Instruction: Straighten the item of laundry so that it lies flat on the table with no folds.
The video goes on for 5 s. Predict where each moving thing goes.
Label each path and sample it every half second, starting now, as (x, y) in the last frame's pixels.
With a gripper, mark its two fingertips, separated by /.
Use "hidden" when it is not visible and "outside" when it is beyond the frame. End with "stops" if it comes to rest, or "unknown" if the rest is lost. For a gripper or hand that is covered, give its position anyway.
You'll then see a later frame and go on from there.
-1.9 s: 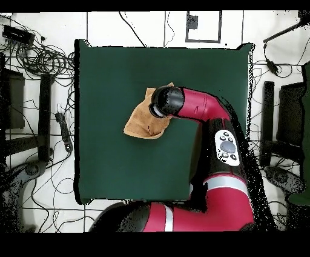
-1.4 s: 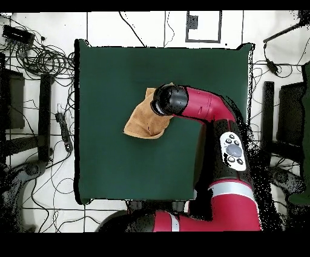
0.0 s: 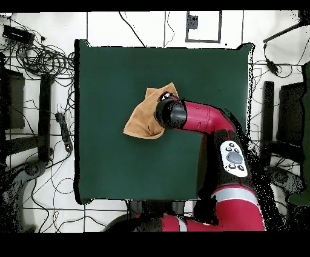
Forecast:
gripper: (171, 98)/(178, 105) (170, 100)/(177, 107) (165, 100)/(172, 107) (166, 100)/(173, 107) (168, 100)/(174, 106) (168, 96)/(175, 103) (168, 95)/(175, 102) (167, 98)/(174, 105) (166, 104)/(173, 111) stops

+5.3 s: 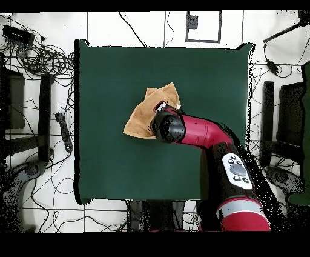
gripper: (166, 106)/(172, 113) (171, 106)/(177, 113) (171, 106)/(178, 113) (162, 109)/(169, 115) (165, 109)/(172, 115) (166, 107)/(173, 113) (161, 100)/(169, 106) (167, 100)/(174, 106) (170, 103)/(177, 109) (165, 103)/(172, 109) (164, 103)/(172, 109)

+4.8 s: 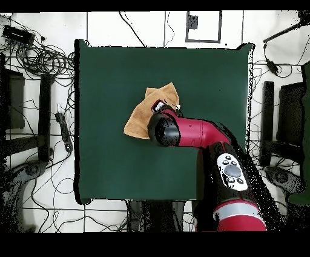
gripper: (164, 103)/(172, 109) (163, 103)/(171, 109) (162, 106)/(170, 112) (162, 108)/(170, 114) (163, 109)/(170, 114) (166, 110)/(173, 116) (166, 110)/(173, 116) (163, 112)/(171, 118) (164, 113)/(172, 118) (167, 110)/(174, 116) (166, 107)/(174, 113)

